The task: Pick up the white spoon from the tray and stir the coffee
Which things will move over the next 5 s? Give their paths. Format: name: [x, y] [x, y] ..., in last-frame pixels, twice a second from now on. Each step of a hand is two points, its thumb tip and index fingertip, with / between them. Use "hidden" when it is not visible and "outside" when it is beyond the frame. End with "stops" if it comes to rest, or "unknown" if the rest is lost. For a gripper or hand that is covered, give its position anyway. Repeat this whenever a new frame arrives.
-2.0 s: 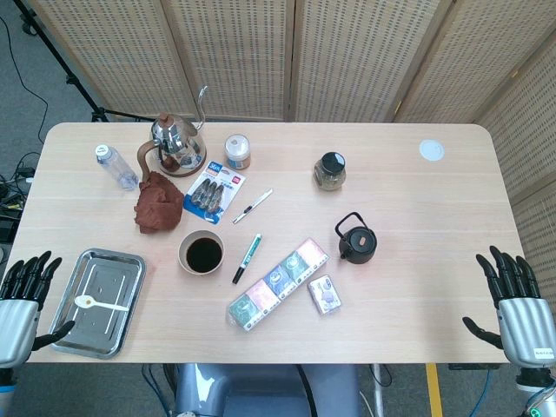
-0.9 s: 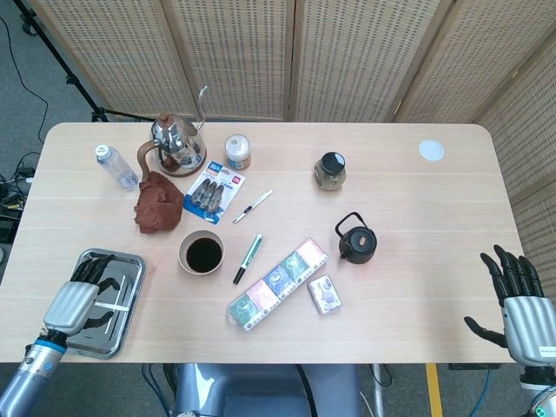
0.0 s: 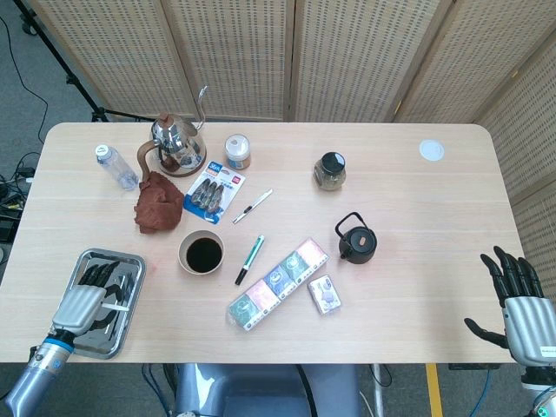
white plastic spoon: [100, 304] [100, 304] [100, 304] [100, 304] [101, 304] [100, 303] [99, 302] [101, 300] [131, 281] [185, 259] [200, 250]
left robot hand: [116, 311]/[120, 300] [118, 311]/[122, 301] [120, 311]/[123, 303] [121, 312]/[125, 304] [123, 312]/[126, 305] [122, 311]/[126, 305] [122, 309]/[125, 303] [123, 306]/[126, 301] [149, 289]/[151, 283] [194, 266]/[196, 260] [206, 257]/[207, 251]

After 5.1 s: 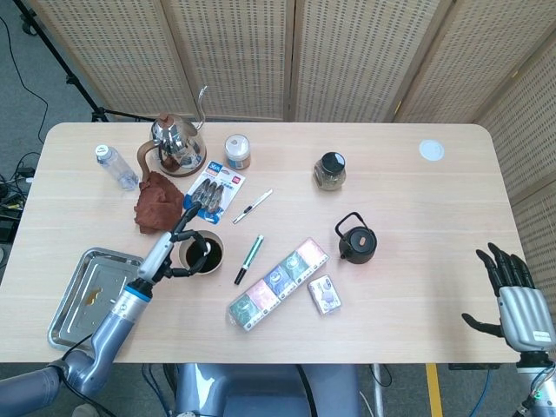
white plastic spoon: [201, 248] [206, 248] [209, 250] [209, 256] [208, 259] [204, 256] [205, 253] [209, 258] [206, 259] [205, 255] [208, 255]
left robot hand: [206, 255]/[207, 250] [209, 248]/[210, 243] [215, 250]/[216, 244] [216, 256]/[217, 250] [215, 260]/[217, 254] [210, 259]/[210, 254] [213, 255]/[214, 249] [219, 259]/[219, 254] [213, 260]/[215, 254] [211, 255]/[213, 249] [218, 255]/[219, 250]

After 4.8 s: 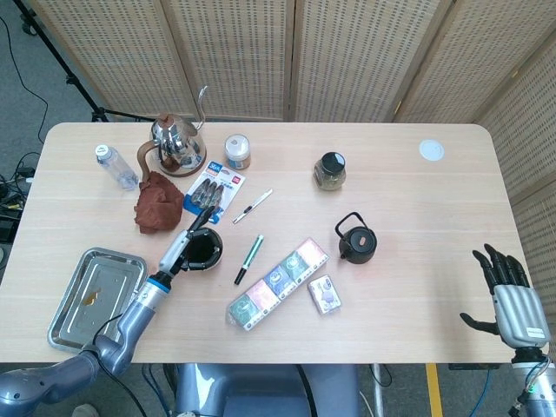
left robot hand: [215, 252]/[217, 247] [218, 258]/[219, 252] [210, 255]/[211, 250] [215, 252]/[216, 247] [216, 252]/[217, 247] [211, 254]/[212, 249] [211, 247]/[212, 242] [215, 254]/[215, 248] [208, 251]/[209, 245] [215, 253]/[216, 248] [219, 265]/[220, 223]

